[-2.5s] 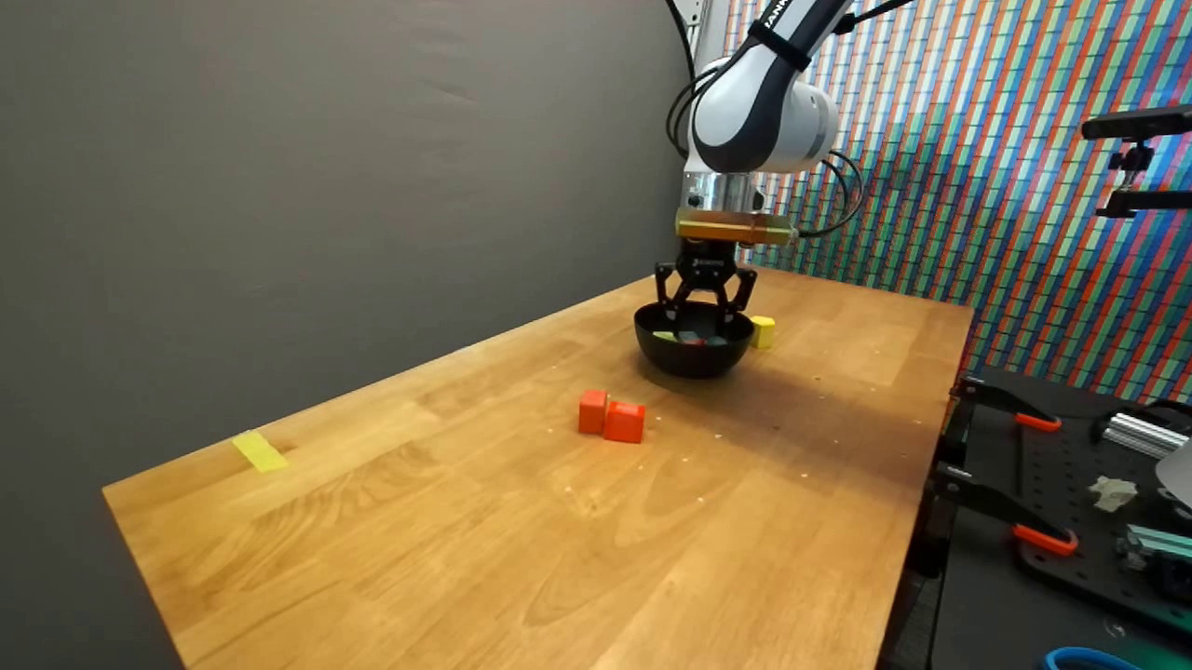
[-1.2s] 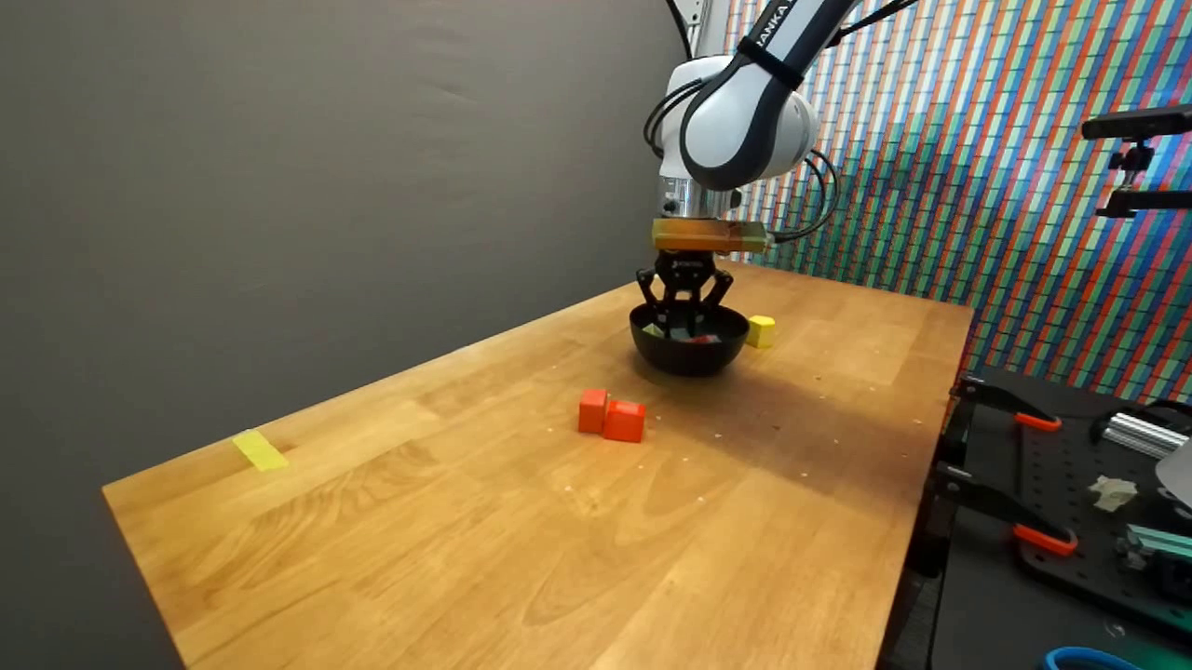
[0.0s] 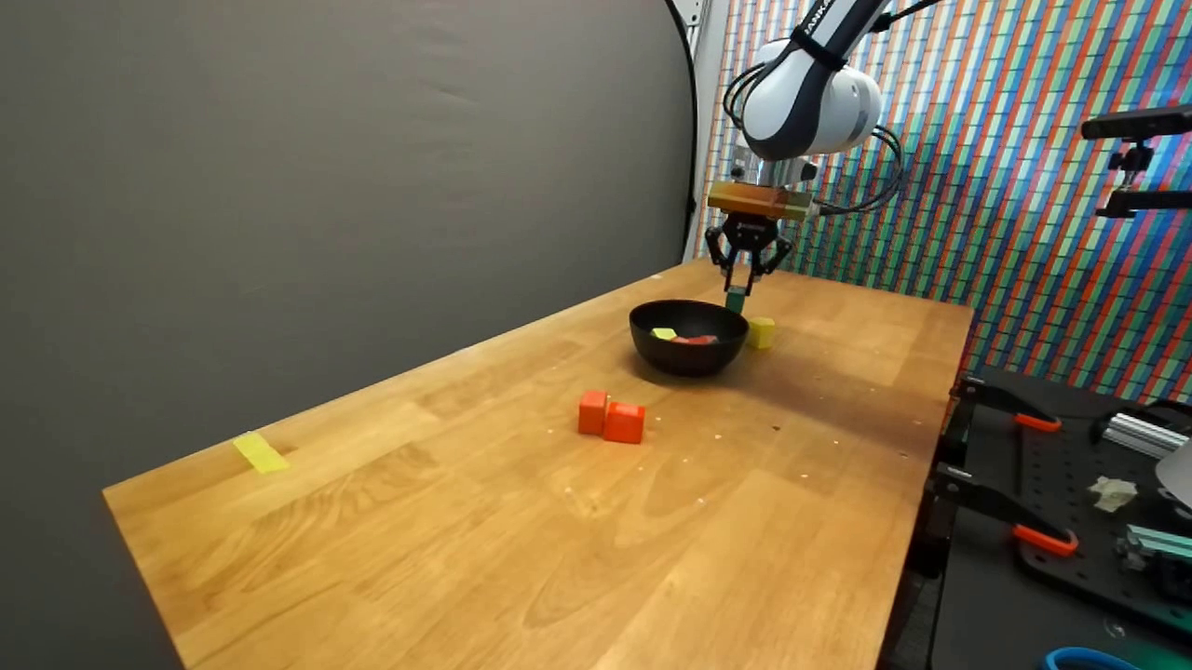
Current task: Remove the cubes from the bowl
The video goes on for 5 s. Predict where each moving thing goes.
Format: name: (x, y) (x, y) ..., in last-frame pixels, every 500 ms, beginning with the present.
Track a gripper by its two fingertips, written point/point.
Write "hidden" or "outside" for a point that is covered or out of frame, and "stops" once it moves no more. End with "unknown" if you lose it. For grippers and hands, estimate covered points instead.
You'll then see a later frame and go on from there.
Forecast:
gripper: (747, 294)/(729, 291) (751, 295)/(710, 285) (715, 212)/(665, 188) (705, 226)/(653, 205) (681, 260)/(645, 251) (727, 252)/(680, 246) (739, 259)/(692, 254) (705, 270)/(654, 255) (695, 295)/(649, 288) (703, 323)/(661, 322) (691, 329)/(655, 328)

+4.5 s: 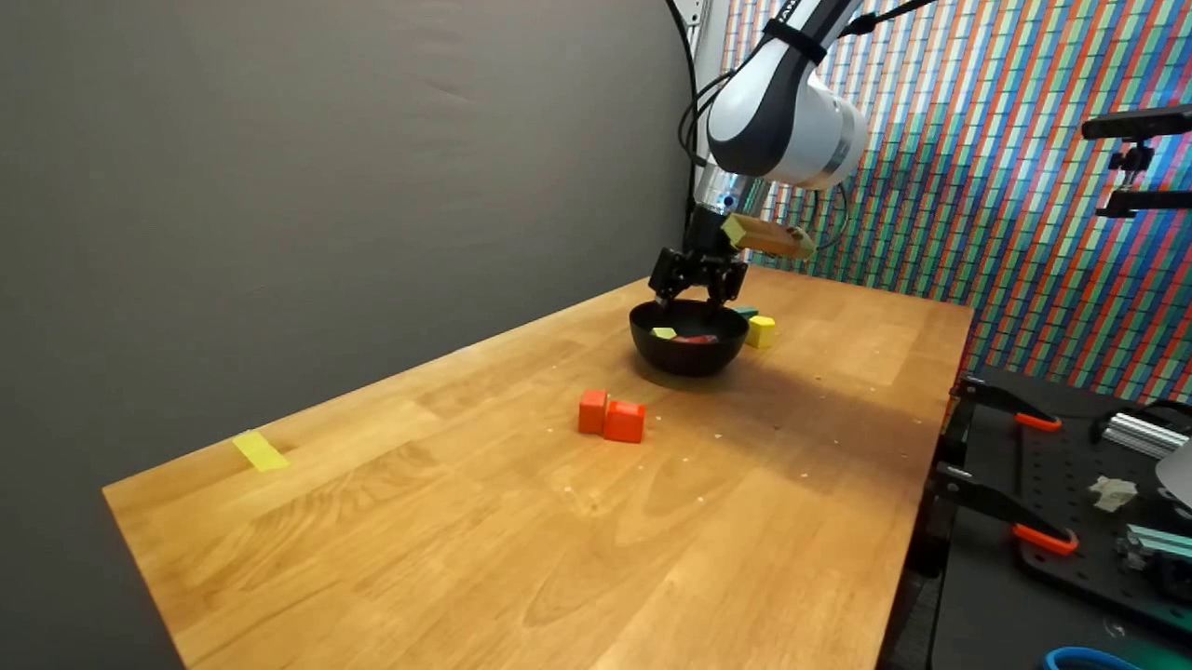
pale yellow-green cube: (665, 339) (665, 339) (670, 336) (674, 337) (672, 309) (700, 250) (719, 281) (728, 327) (730, 372) (714, 430) (713, 434)
gripper: (703, 324)/(661, 323) (691, 329)/(655, 328) (691, 333)/(655, 333) (680, 340)/(660, 340) (678, 310)/(659, 312) (706, 253)/(683, 253) (728, 282)/(703, 283) (738, 331)/(711, 335) (740, 377)/(712, 381) (743, 355)/(683, 359) (727, 274)/(666, 265)

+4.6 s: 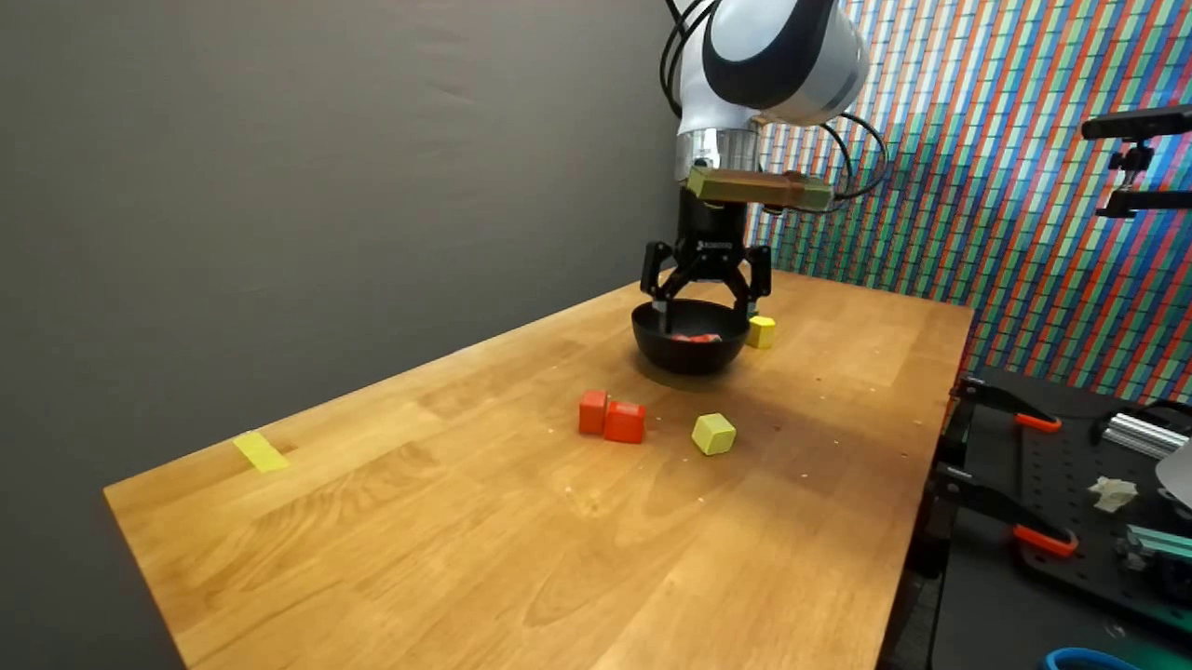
gripper: (737, 336)/(672, 337) (726, 266)/(668, 256) (708, 274)/(671, 269) (702, 302)/(662, 297) (716, 315)/(657, 311) (694, 356)/(655, 354) (686, 357)/(661, 354) (663, 298)/(661, 298) (684, 277)/(657, 275) (728, 324)/(672, 325) (721, 344)/(675, 343)

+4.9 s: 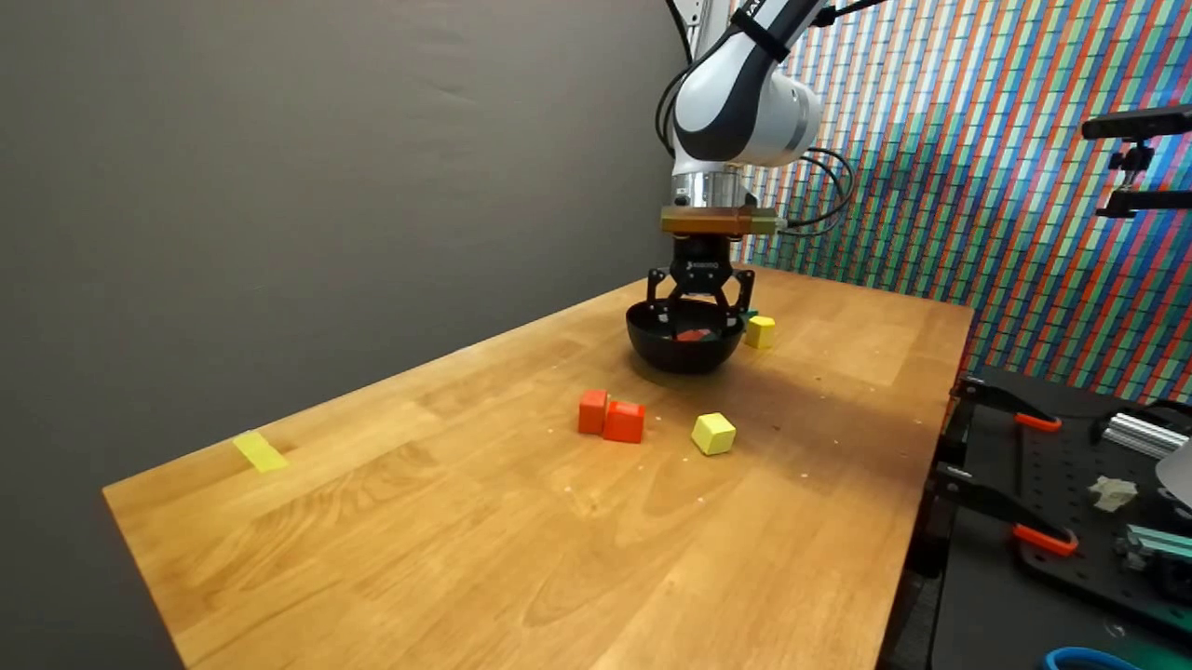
orange-red cube: (682, 344) (671, 341) (661, 337) (656, 335) stops
gripper: (721, 344)/(676, 343) (710, 342)/(665, 339) (694, 331)/(663, 326) (700, 334)/(669, 328) (699, 342)/(685, 340) (710, 350)/(672, 347) (729, 333)/(671, 334) (717, 345)/(672, 347) (705, 348)/(676, 349) (674, 305)/(671, 305) (681, 273)/(674, 272)

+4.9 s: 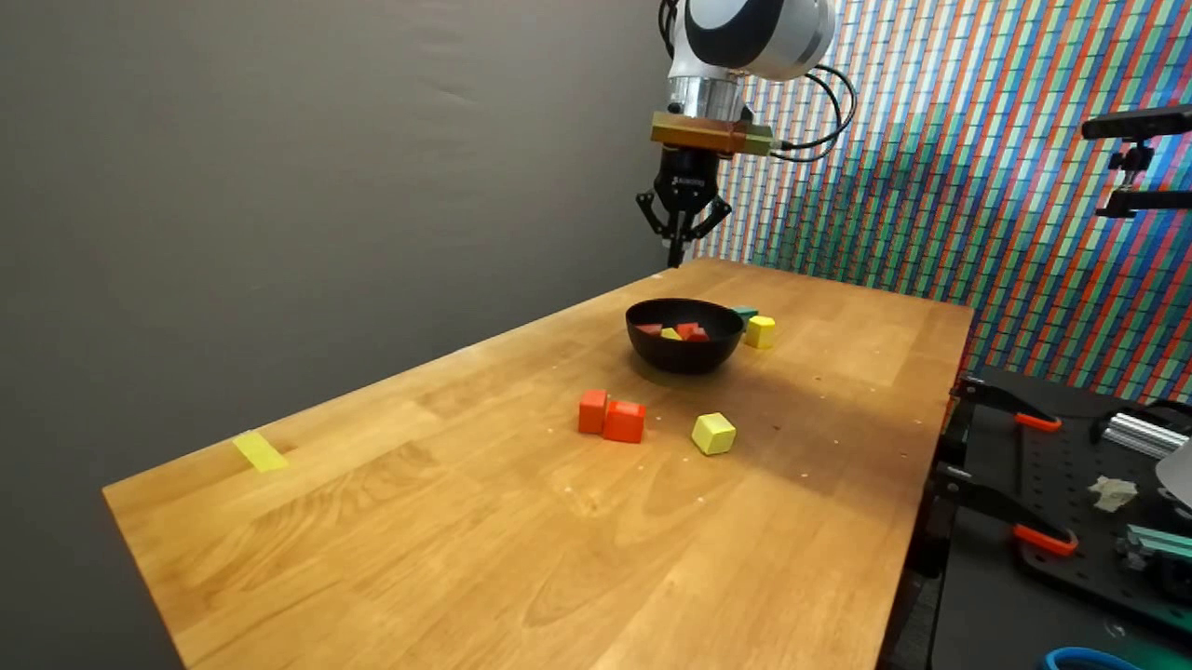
gripper: (676, 268)/(672, 267) (718, 319)/(679, 318) (721, 338)/(669, 334) (707, 341)/(674, 338) (710, 347)/(673, 347) (683, 331)/(667, 330) (682, 291)/(681, 291) (713, 314)/(681, 311) (737, 333)/(678, 327) (719, 341)/(662, 334) (707, 348)/(665, 344)

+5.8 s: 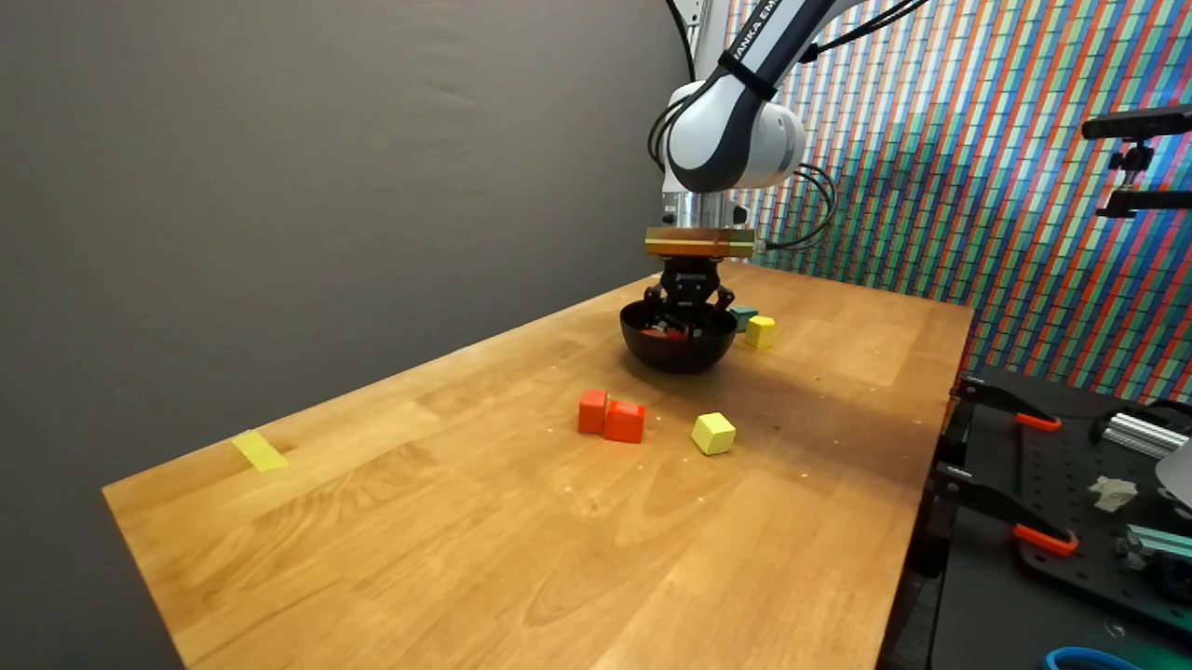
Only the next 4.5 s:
orange-red cube: (654, 341) (654, 341) (654, 341) (654, 341) (654, 341) (654, 341) (654, 341) (663, 322) (728, 321) (784, 339)
gripper: (690, 352)/(685, 352) (689, 341)/(683, 341) (710, 334)/(670, 331) (712, 312)/(654, 304) (698, 330)/(647, 322) (686, 340)/(637, 332) (669, 348)/(640, 343) (672, 335)/(643, 330) (741, 307)/(709, 302) (824, 360)/(788, 358)

